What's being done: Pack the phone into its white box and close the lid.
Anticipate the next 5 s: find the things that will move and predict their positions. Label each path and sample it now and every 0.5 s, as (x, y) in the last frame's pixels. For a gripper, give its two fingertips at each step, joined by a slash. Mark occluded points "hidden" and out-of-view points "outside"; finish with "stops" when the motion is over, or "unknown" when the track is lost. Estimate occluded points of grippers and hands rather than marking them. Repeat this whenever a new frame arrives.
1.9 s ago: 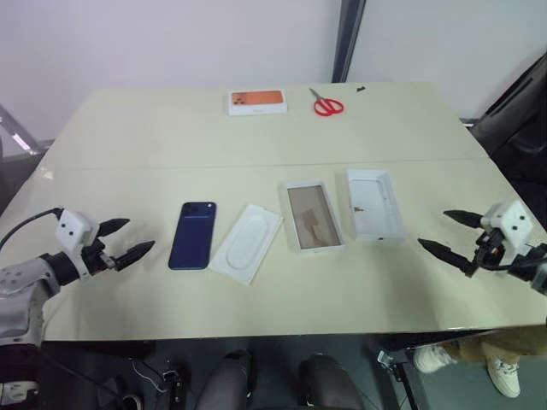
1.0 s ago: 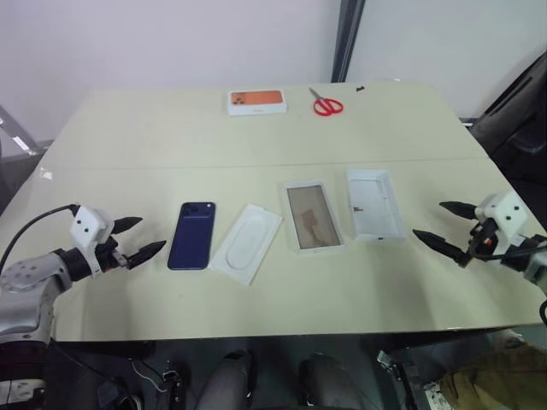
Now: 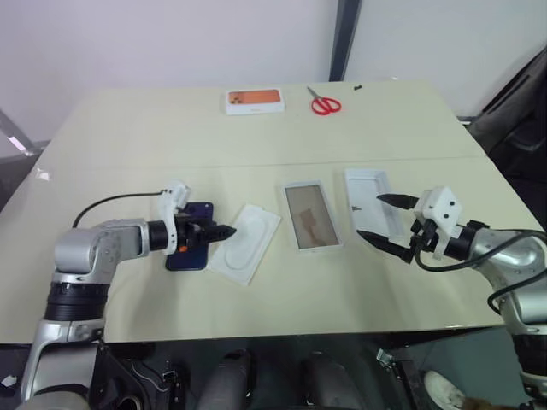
white insert tray: (245, 243) (245, 243) (247, 242) (244, 233) (242, 205) (246, 198) (252, 195) (268, 201) (280, 214) (287, 225) (288, 227)
white box base with brown interior: (314, 216) (314, 216) (314, 216) (314, 216) (314, 216) (310, 219) (295, 225) (288, 228) stops
left gripper: (218, 224)/(237, 230) (228, 241)/(243, 240) (235, 244)/(240, 242) (229, 236)/(233, 235) (225, 212)/(230, 209) (229, 207)/(233, 204) (234, 204)/(239, 201) (250, 210)/(254, 208) (262, 222)/(266, 219) (267, 228)/(279, 222) (225, 201)/(246, 211)
right gripper: (376, 196)/(356, 231) (377, 196)/(356, 230) (375, 197)/(354, 230) (362, 199)/(343, 233) (324, 225)/(316, 263) (307, 245)/(304, 258) (294, 237)/(289, 261) (316, 221)/(308, 254) (334, 212)/(323, 242) (331, 211)/(320, 240) (293, 220)/(289, 228)

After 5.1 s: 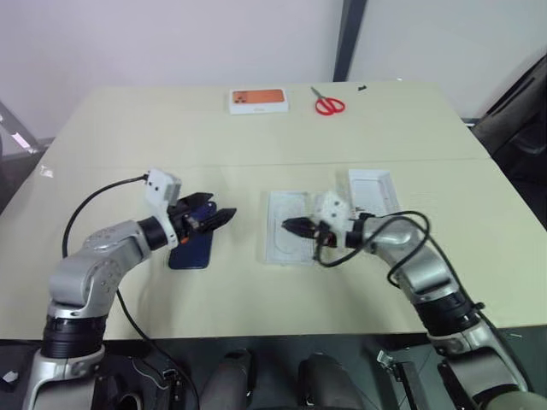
dark blue phone: (192, 235) (192, 235) (192, 235) (192, 235) (196, 234) (207, 231) (207, 230) (207, 229) (206, 225) (206, 222) (209, 221)
left gripper: (214, 194)/(237, 208) (200, 196)/(222, 210) (173, 213)/(184, 213) (171, 229)/(180, 223) (186, 233)/(196, 227) (209, 234)/(220, 230) (210, 235)/(218, 231) (211, 236)/(217, 233) (209, 234)/(214, 231) (210, 230)/(215, 227) (212, 229)/(218, 226)
right gripper: (284, 222)/(281, 225) (281, 230)/(279, 232) (251, 207)/(248, 210) (223, 215)/(220, 218) (221, 231)/(219, 234) (221, 231)/(220, 235) (224, 221)/(222, 225) (227, 211)/(225, 214) (232, 196)/(229, 198) (268, 225)/(263, 245) (283, 255)/(283, 271)

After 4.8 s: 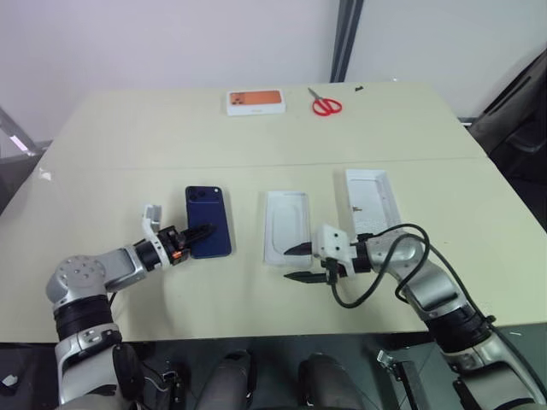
dark blue phone: (208, 221) (210, 221) (221, 201) (236, 207) (251, 222) (254, 227) (254, 227) (270, 224) (297, 219) (304, 218) (308, 218)
white insert tray: (288, 227) (286, 227) (263, 228) (254, 229) (254, 229) hidden hidden hidden hidden hidden hidden
white box base with brown interior: (288, 228) (286, 228) (263, 229) (254, 230) (254, 230) (254, 230) (254, 230) (270, 226) (297, 220) (304, 220) (308, 220)
left gripper: (211, 230)/(216, 226) (215, 229)/(220, 225) (226, 210)/(231, 207) (238, 217)/(243, 213) (240, 228)/(251, 217) (227, 222)/(237, 214) (223, 226)/(229, 222) (241, 224)/(245, 222) (273, 218)/(277, 215) (271, 214)/(279, 216) (265, 209)/(278, 218)
right gripper: (283, 253)/(283, 276) (284, 259)/(284, 264) (258, 255)/(258, 267) (272, 240)/(269, 266) (289, 225)/(283, 258) (292, 215)/(285, 247) (287, 217)/(284, 228) (298, 216)/(297, 219) (321, 214)/(320, 216) (335, 206)/(328, 217) (348, 197)/(334, 217)

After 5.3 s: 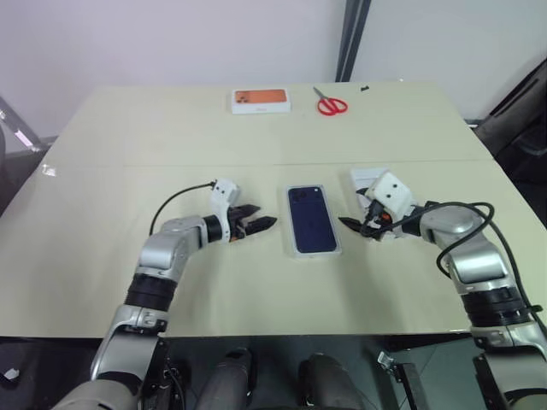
white box lid with blue phone picture: (378, 204) (380, 204) (381, 202) (381, 202) (380, 200) (345, 174) (291, 154) (266, 207) (272, 212) (290, 214) (295, 220)
left gripper: (261, 207)/(278, 219) (246, 193)/(262, 219) (245, 198)/(258, 231) (243, 203)/(257, 237) (241, 203)/(257, 237) (232, 196)/(250, 228) (220, 186)/(241, 213) (225, 188)/(243, 209) (255, 219)/(258, 221) (282, 212)/(285, 214) (272, 219)/(276, 221)
right gripper: (356, 191)/(338, 218) (364, 205)/(346, 214) (359, 215)/(347, 215) (359, 217)/(346, 217) (361, 214)/(353, 214) (330, 188)/(326, 187) (283, 169)/(279, 166) (264, 219)/(260, 215) (273, 219)/(268, 214) (317, 207)/(311, 199) (339, 203)/(335, 202)

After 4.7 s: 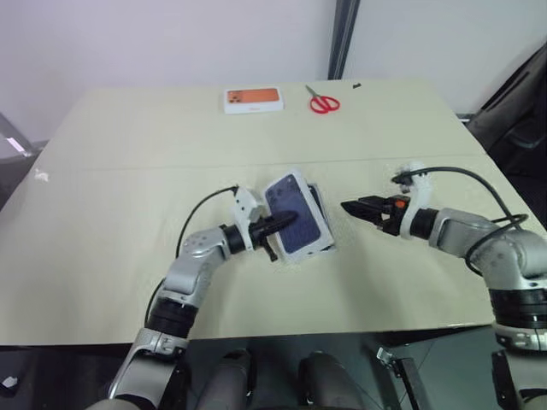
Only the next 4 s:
white box lid with blue phone picture: (297, 215) (294, 224) (301, 220) (311, 217) (314, 214) (315, 215) stops
left gripper: (295, 214)/(298, 215) (257, 223)/(261, 225) (269, 224)/(273, 226) (282, 223)/(285, 225) (285, 217)/(288, 219) (286, 216)/(290, 218) (281, 215)/(284, 216) (294, 196)/(297, 197) (305, 202)/(309, 203)
right gripper: (348, 210)/(340, 203) (333, 199)/(331, 201) (332, 206)/(330, 208) (335, 214)/(333, 216) (338, 213)/(337, 215) (341, 218)/(339, 220) (348, 217)/(346, 220) (338, 215)/(336, 217) (323, 230)/(321, 232)

